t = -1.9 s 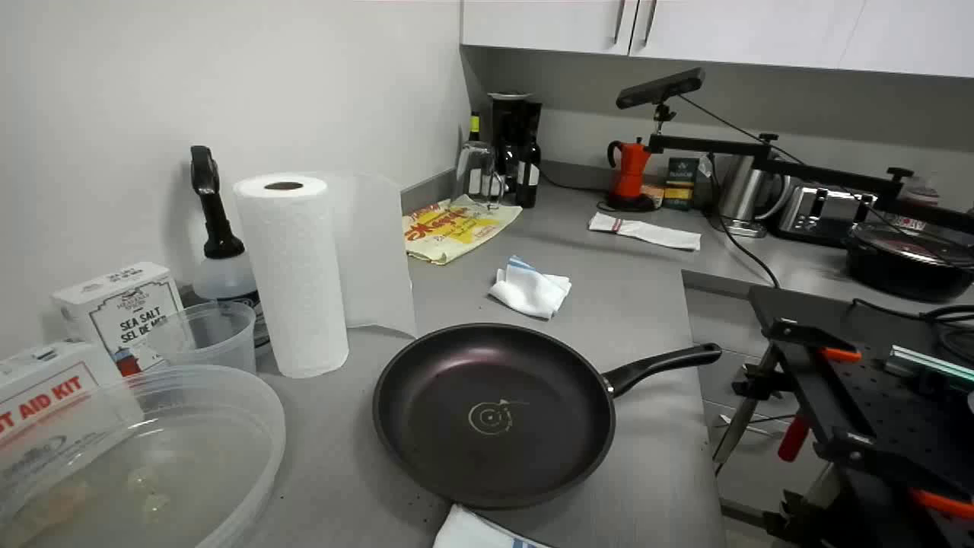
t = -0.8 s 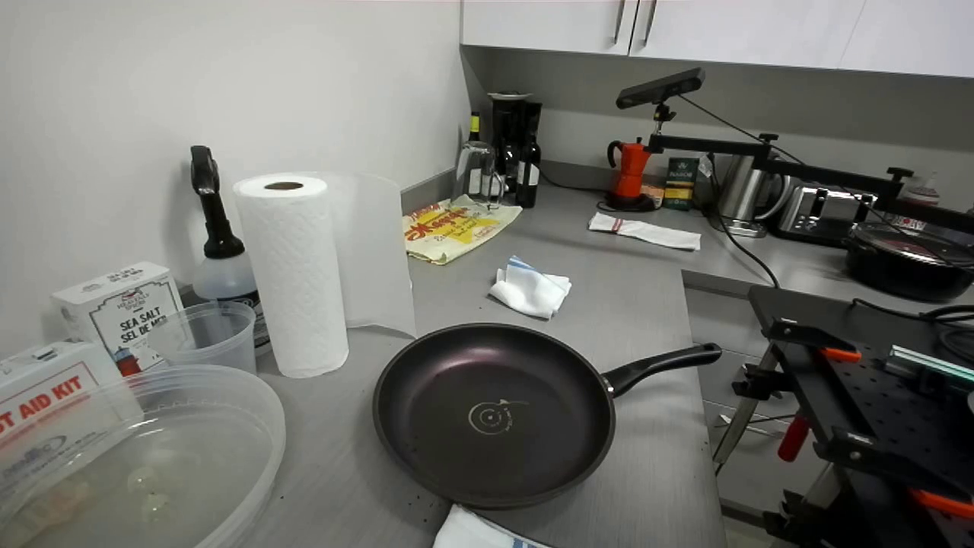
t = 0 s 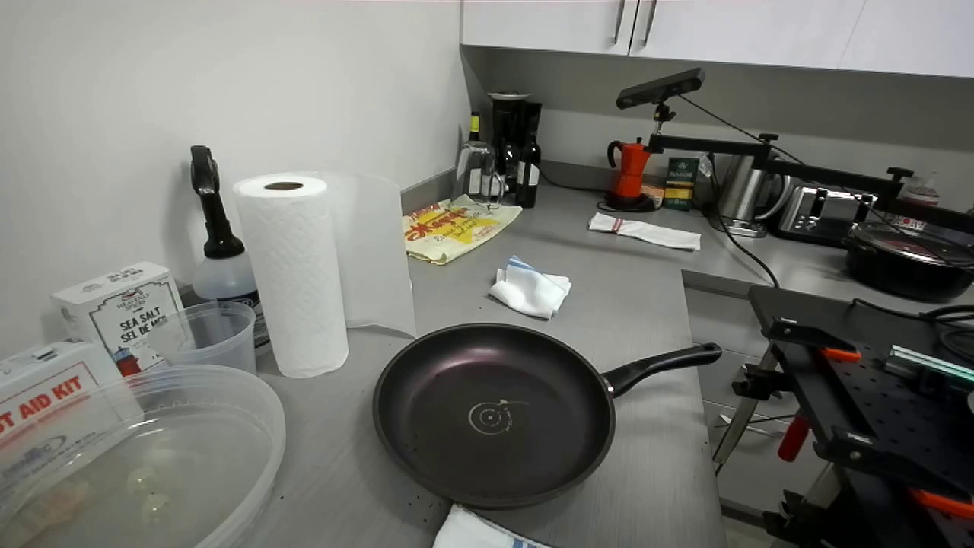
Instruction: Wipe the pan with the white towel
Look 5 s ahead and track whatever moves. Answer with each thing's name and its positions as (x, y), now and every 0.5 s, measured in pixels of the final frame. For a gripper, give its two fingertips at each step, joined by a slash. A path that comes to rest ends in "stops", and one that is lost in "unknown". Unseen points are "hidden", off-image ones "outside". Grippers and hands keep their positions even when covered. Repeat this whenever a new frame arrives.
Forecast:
gripper: outside outside outside outside outside outside outside outside (710, 11)/outside (670, 123)/(623, 124) (641, 165)/(592, 173)

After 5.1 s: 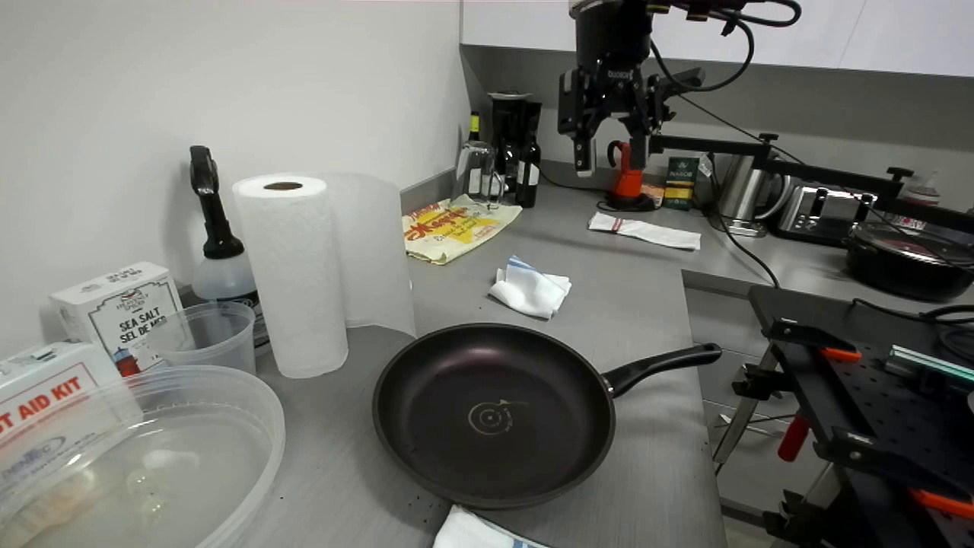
gripper: (636, 170)/(588, 178) (609, 198)/(566, 209) (603, 213)/(561, 225) (582, 213)/(542, 224) (574, 212)/(534, 221) (579, 230)/(540, 240) (582, 254)/(543, 264) (587, 282)/(549, 294) (589, 292)/(551, 304) stops

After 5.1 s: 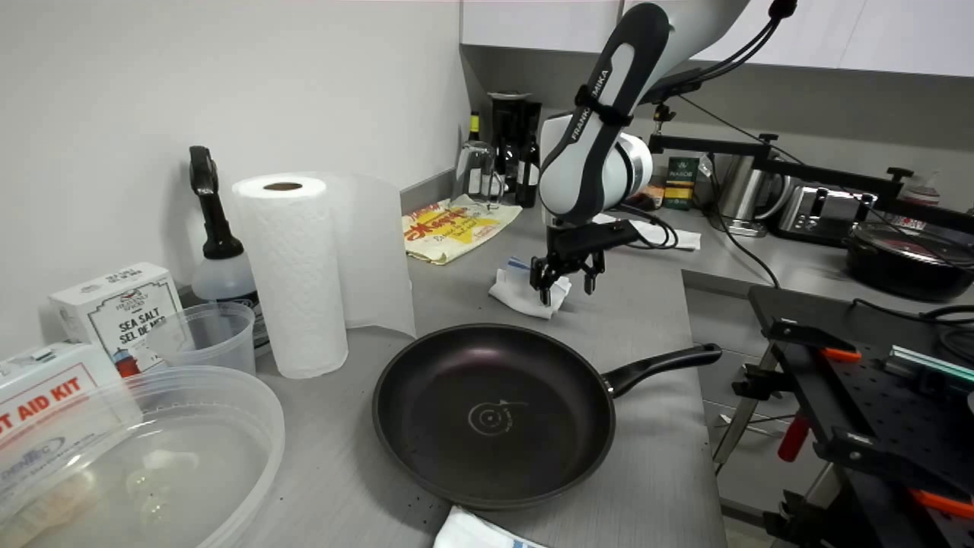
white towel with blue stripes: (531, 288) (529, 288) (524, 288) (518, 282) (514, 279) (514, 278) (512, 277) (508, 275) (498, 262) (491, 246) (505, 282)
gripper: (587, 292)/(549, 304) (567, 291)/(528, 299) (557, 293)/(519, 300) (543, 295)/(520, 299) (532, 294)/(525, 295) (531, 293)/(523, 295) (531, 291)/(516, 293) (524, 290)/(517, 291) (513, 274)/(506, 274) (513, 252)/(507, 252) (543, 279)/(536, 281)

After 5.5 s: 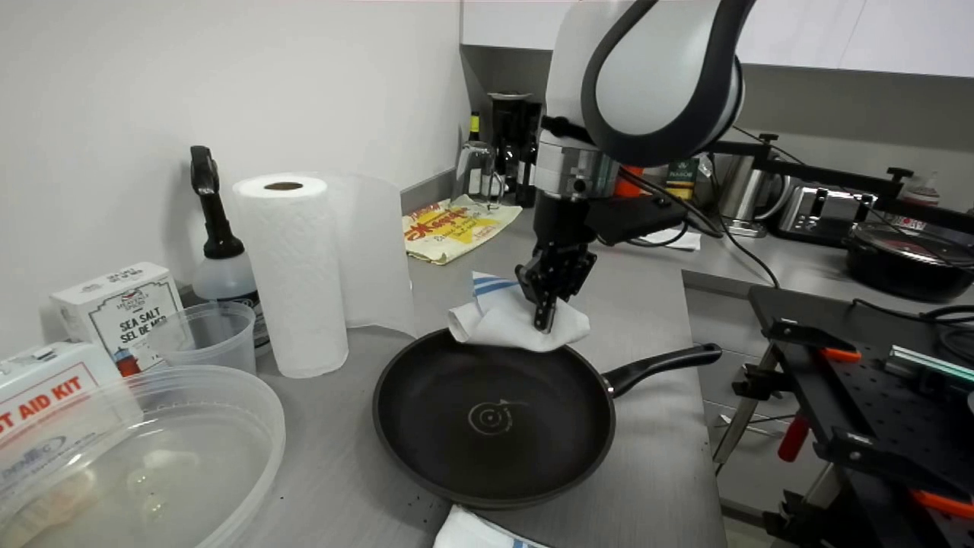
white towel with blue stripes: (517, 315) (515, 327) (513, 338) (516, 358) (511, 362) (501, 354) (497, 352) (495, 356) (496, 373) (498, 396) (502, 428)
gripper: (549, 326)/(542, 330) (544, 343)/(536, 347) (543, 352)/(535, 356) (547, 370)/(540, 374) (545, 374)/(538, 379) (535, 360)/(528, 364) (533, 359)/(526, 363) (532, 370)/(525, 374) (529, 394)/(521, 398) (530, 421)/(521, 424) (536, 455)/(526, 459)

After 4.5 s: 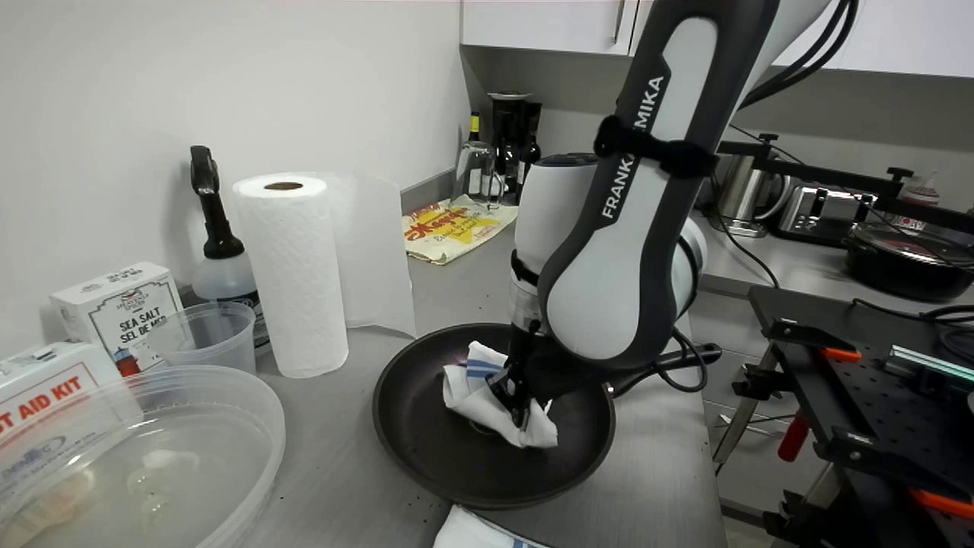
white towel with blue stripes: (498, 397) (502, 430) (501, 460) (482, 462) (450, 412) (452, 325) (481, 271) (502, 260) (507, 279) (508, 288) (506, 296)
black frying pan: (505, 413) (505, 413) (505, 428) (505, 435) stops
gripper: (530, 422)/(521, 425) (537, 459)/(527, 462) (541, 495)/(530, 499) (529, 503)/(517, 507) (483, 438)/(471, 441) (477, 342)/(467, 344) (508, 273)/(500, 274) (522, 273)/(515, 274) (531, 290)/(525, 292) (531, 295)/(524, 297) (537, 279)/(514, 287)

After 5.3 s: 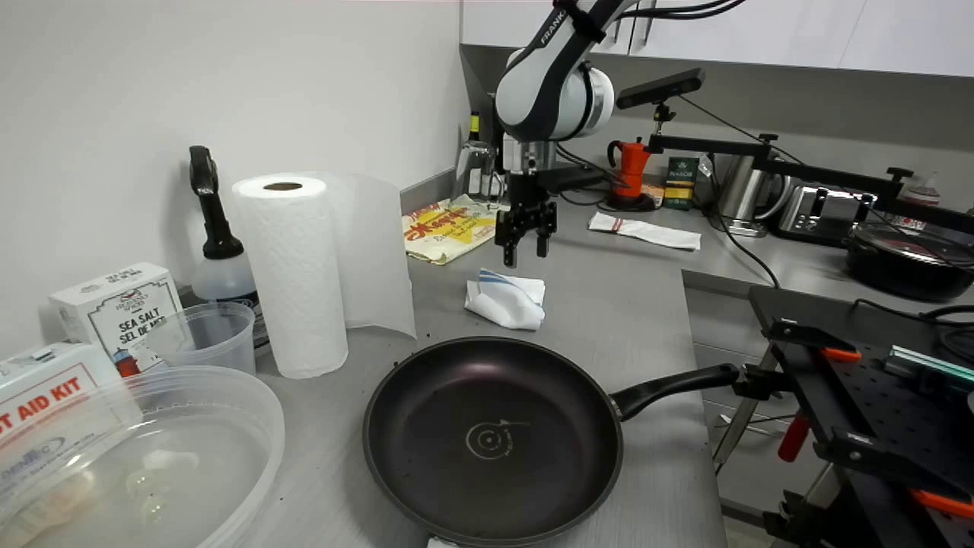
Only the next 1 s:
gripper: (542, 256)/(514, 268) (562, 222)/(536, 232) (615, 211)/(592, 219)

